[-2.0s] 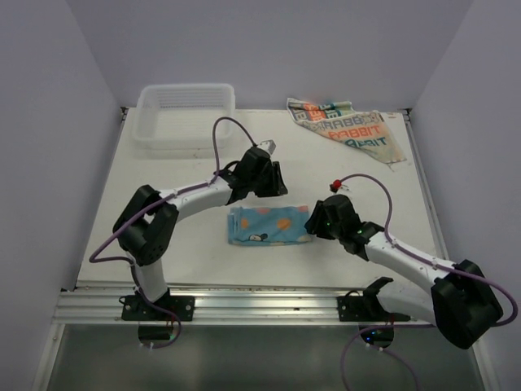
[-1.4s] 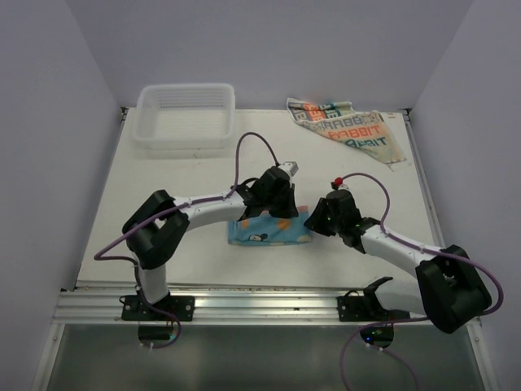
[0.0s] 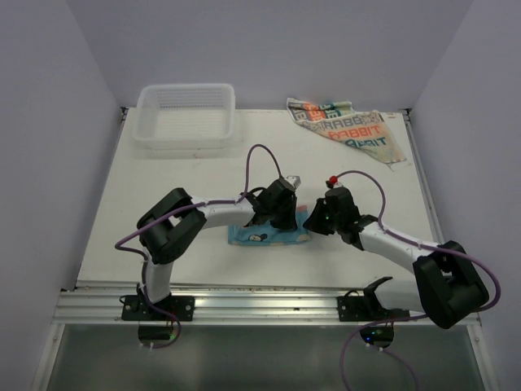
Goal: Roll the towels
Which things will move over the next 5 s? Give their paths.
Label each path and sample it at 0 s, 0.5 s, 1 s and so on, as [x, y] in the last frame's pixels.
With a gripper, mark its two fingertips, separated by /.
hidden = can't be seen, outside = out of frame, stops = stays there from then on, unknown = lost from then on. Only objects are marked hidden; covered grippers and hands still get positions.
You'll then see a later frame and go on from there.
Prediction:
robot's left gripper: [296, 227]/[296, 227] [296, 228]/[296, 228] [294, 227]/[294, 227] [287, 227]/[287, 227] [286, 229]/[286, 229] [285, 229]/[285, 229] [285, 221]/[285, 221] [290, 207]/[290, 207] [291, 212]/[291, 212] [286, 210]/[286, 210] [287, 209]/[287, 209]
robot's right gripper: [304, 225]/[305, 225] [299, 224]/[299, 224] [298, 225]/[298, 225] [297, 224]/[297, 224] [295, 224]/[295, 224] [290, 226]/[290, 226] [289, 224]/[289, 224] [289, 224]/[289, 224] [288, 224]/[288, 224] [289, 224]/[293, 224] [294, 229]/[297, 229]

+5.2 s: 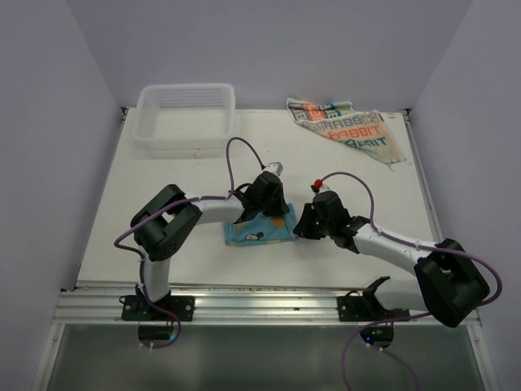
robot's left gripper: [287, 209]/[287, 209] [287, 209]/[287, 209] [287, 210]/[287, 210] [287, 210]/[287, 210] [286, 209]/[286, 209] [286, 210]/[286, 210] [286, 210]/[286, 210] [285, 209]/[285, 209] [284, 209]/[284, 209] [280, 209]/[280, 209] [275, 204]/[275, 204]
robot's right gripper: [294, 231]/[296, 231] [290, 234]/[291, 234] [287, 230]/[295, 231] [291, 218]/[300, 220] [293, 228]/[302, 231] [290, 227]/[298, 231] [288, 231]/[293, 234] [290, 233]/[290, 233] [296, 231]/[296, 231] [296, 235]/[296, 235] [295, 236]/[295, 236]

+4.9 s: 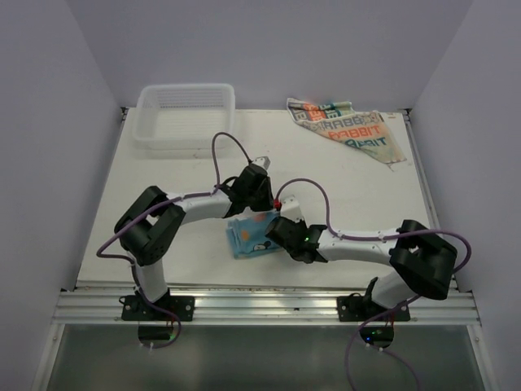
blue cartoon towel: [257, 233] [254, 234] [251, 233] [250, 233] [249, 233] [248, 234] stops
robot's left gripper: [276, 205]/[276, 205] [267, 198]/[267, 198] [267, 195]/[267, 195] [266, 200]/[266, 200] [266, 206]/[266, 206] [273, 214]/[273, 214] [271, 223]/[271, 223] [268, 222]/[268, 222] stops
robot's right gripper: [296, 237]/[296, 237] [290, 236]/[291, 236] [283, 237]/[283, 237] [279, 238]/[279, 238] [278, 239]/[278, 238] [278, 239]/[278, 239] [278, 239]/[278, 239] [277, 239]/[278, 236] [273, 243]/[277, 239] [264, 245]/[273, 239] [279, 231]/[289, 230]

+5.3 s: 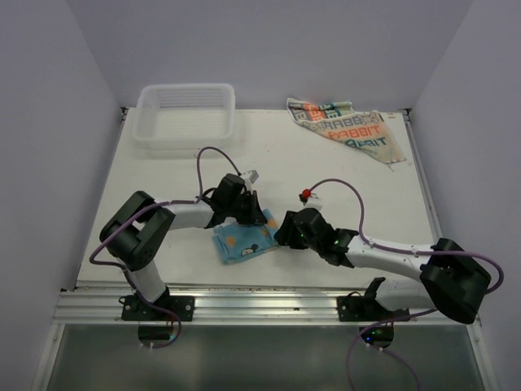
robot's left gripper: [266, 221]/[266, 221] [265, 221]/[265, 221] [263, 221]/[263, 221] [263, 221]/[263, 221] [262, 217]/[262, 217] [258, 217]/[258, 217] [248, 213]/[248, 213] [245, 207]/[245, 207] [255, 214]/[255, 214] [255, 222]/[255, 222] [256, 222]/[256, 222]
robot's right gripper: [275, 235]/[286, 237] [271, 237]/[280, 239] [269, 239]/[276, 241] [269, 241]/[270, 241] [270, 242]/[271, 241] [268, 243]/[270, 242] [262, 244]/[263, 243] [262, 244]/[262, 243] [261, 244]/[262, 243] [262, 244]/[263, 243] [263, 245]/[267, 240]

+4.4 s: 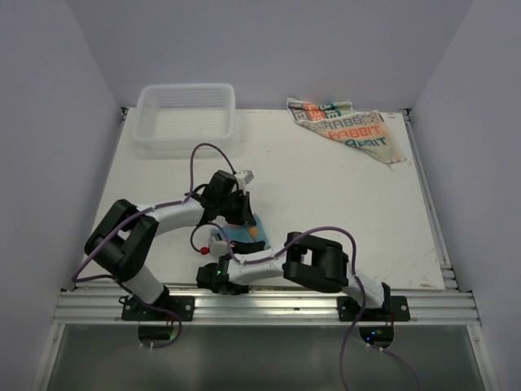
blue cartoon towel: [240, 237] [241, 238] [243, 239] [241, 240] [241, 240] [240, 241] [242, 242] [243, 244] [243, 245] [237, 247] [237, 250]
robot's left gripper: [255, 223]/[255, 223] [256, 222]/[256, 222] [257, 221]/[257, 221] [258, 221]/[258, 221] [258, 220]/[258, 220] [257, 220]/[257, 220] [257, 220]/[257, 220] [256, 215]/[256, 215] [254, 210]/[254, 210] [250, 219]/[250, 219] [249, 232]/[249, 232]
robot's right gripper: [262, 244]/[262, 243] [263, 245]/[267, 241] [256, 248]/[267, 240] [263, 243]/[275, 239] [265, 233]/[275, 235] [262, 239]/[271, 243] [263, 242]/[267, 243] [266, 243]/[267, 242] [265, 247]/[266, 246] [257, 250]/[258, 250] [257, 253]/[258, 253]

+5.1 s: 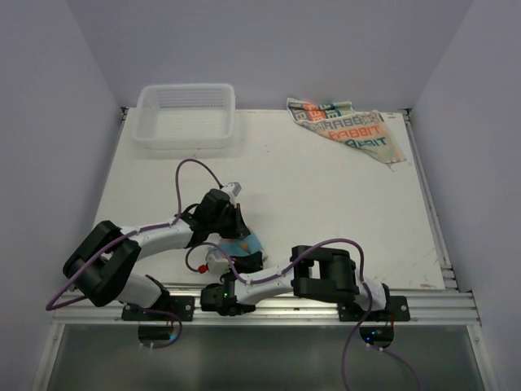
blue cartoon towel: [237, 251] [238, 252] [239, 254] [238, 255] [238, 255] [238, 254] [238, 253] [241, 251] [257, 247] [261, 246] [261, 247]
robot's left gripper: [249, 233]/[249, 233] [251, 233]/[251, 233] [252, 232]/[252, 232] [252, 232]/[252, 232] [251, 233]/[251, 233] [250, 234]/[250, 234] [250, 225]/[250, 225] [250, 220]/[250, 220] [249, 211]/[249, 211] [262, 217]/[262, 217] [265, 234]/[265, 234]
robot's right gripper: [258, 254]/[258, 253] [257, 258]/[261, 252] [255, 257]/[266, 249] [266, 246]/[273, 245] [253, 256]/[263, 255] [251, 258]/[258, 257] [257, 255]/[258, 255] [258, 257]/[258, 256] [274, 250]/[275, 250] stops

